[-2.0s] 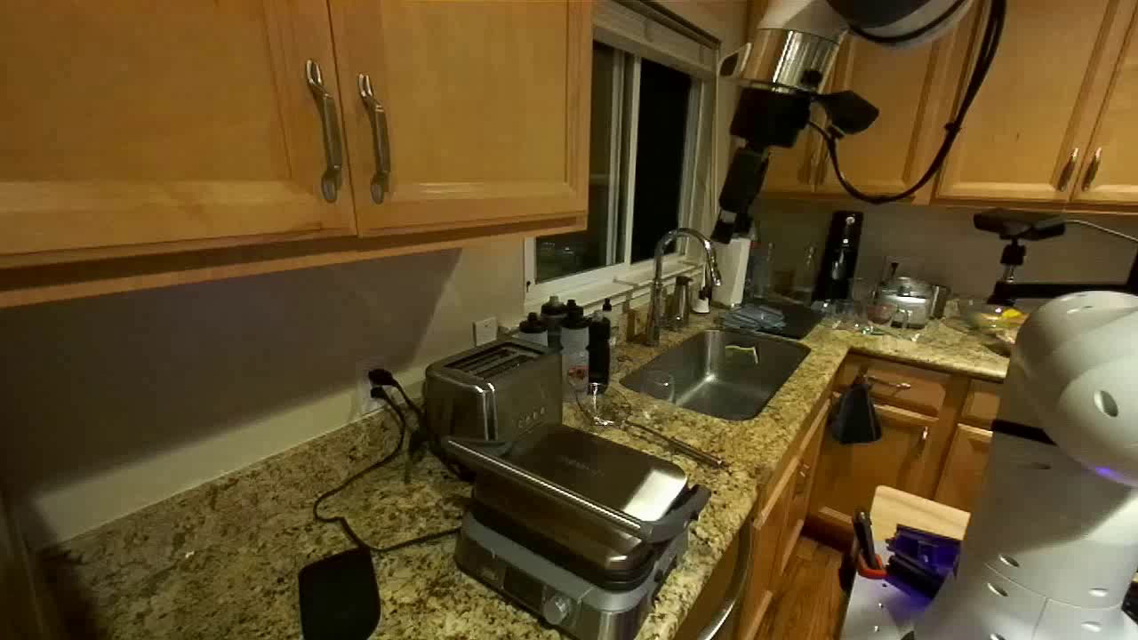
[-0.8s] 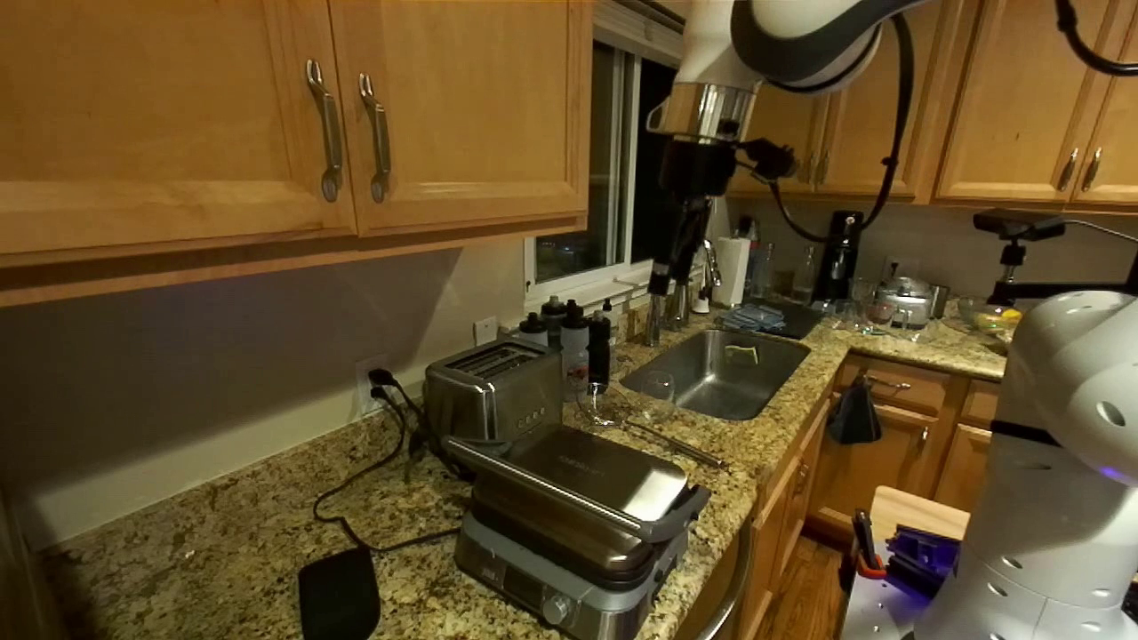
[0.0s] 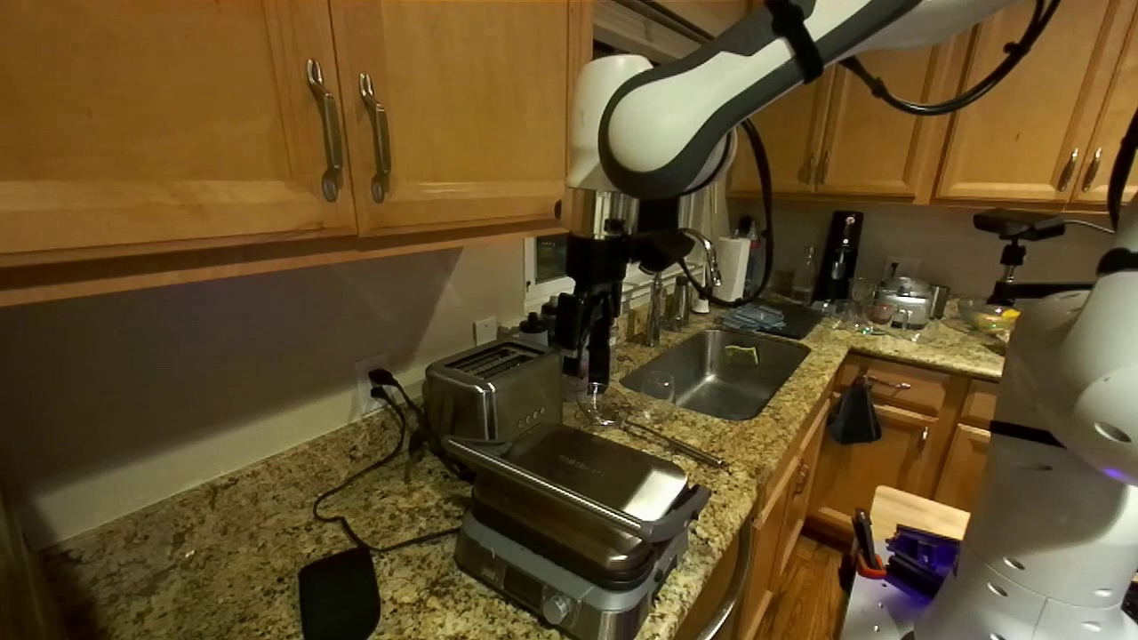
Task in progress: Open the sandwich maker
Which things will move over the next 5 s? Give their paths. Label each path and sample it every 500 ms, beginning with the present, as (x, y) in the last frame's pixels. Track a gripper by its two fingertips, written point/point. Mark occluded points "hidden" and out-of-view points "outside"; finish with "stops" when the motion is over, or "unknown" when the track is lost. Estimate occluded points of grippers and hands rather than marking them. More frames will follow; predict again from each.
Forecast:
steel sandwich maker lid: (578, 492) (578, 492) (578, 492) (578, 492) (578, 492) (578, 492) (578, 492) (578, 491) (579, 477) (589, 445) (595, 432)
gripper: (599, 348)/(573, 370) (594, 354)/(567, 376) (576, 404)/(543, 430) (571, 462)/(532, 494) (562, 491)/(520, 524) (562, 508)/(528, 539) (556, 512)/(542, 525) (552, 514)/(549, 517) (558, 492)/(556, 494) (585, 425)/(584, 427) (601, 394)/(600, 395)

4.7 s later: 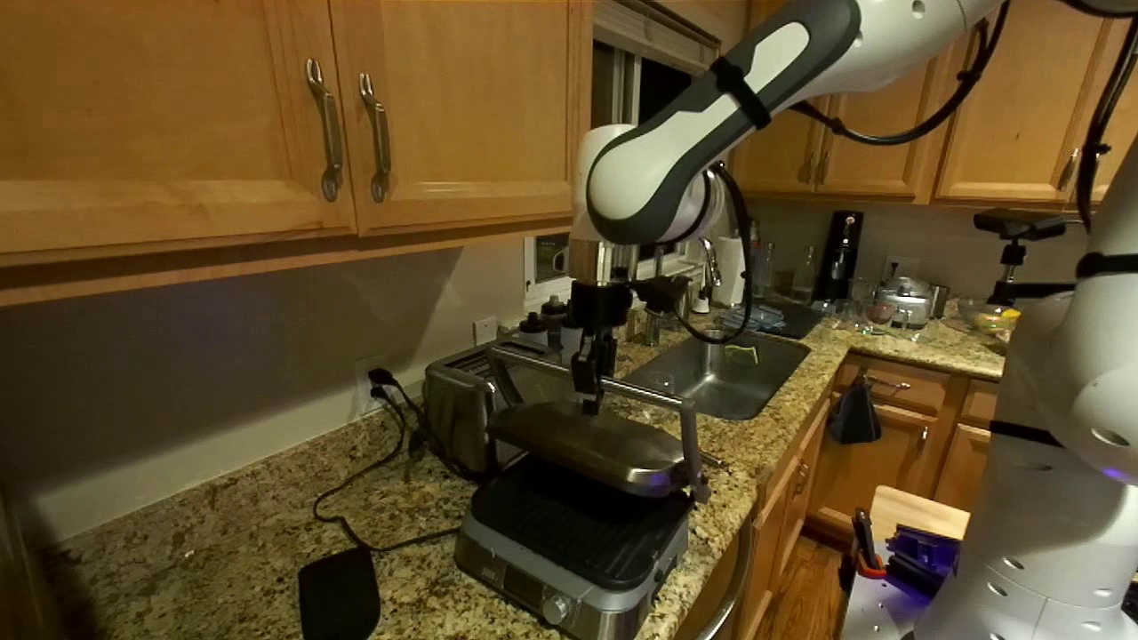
steel sandwich maker lid: (594, 434) (596, 431) (598, 428) (603, 420) (615, 403) (627, 396) (639, 395) stops
gripper: (593, 410)/(591, 412) (602, 391)/(601, 393) (603, 391)/(601, 392) (604, 387)/(603, 388) (632, 359)/(631, 360) (668, 356)/(667, 357) (701, 356)/(700, 357) (707, 358)/(704, 362) (706, 336)/(697, 351) (697, 306)/(687, 327) (697, 280)/(688, 297)

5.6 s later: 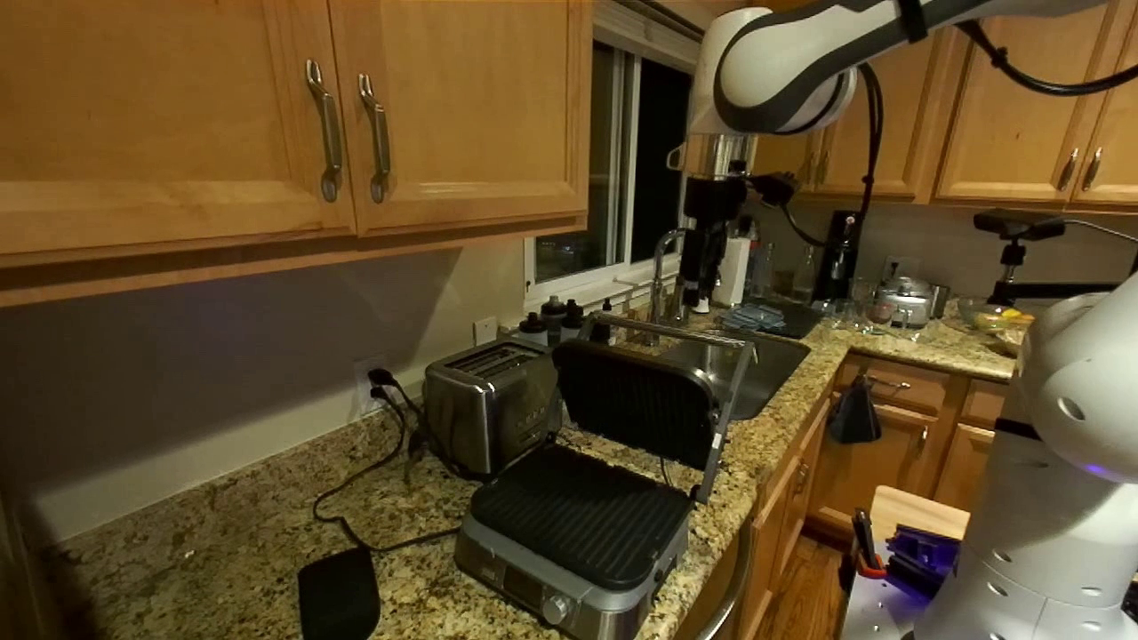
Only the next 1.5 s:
gripper: (706, 288)/(691, 303) (682, 323)/(661, 341) stops

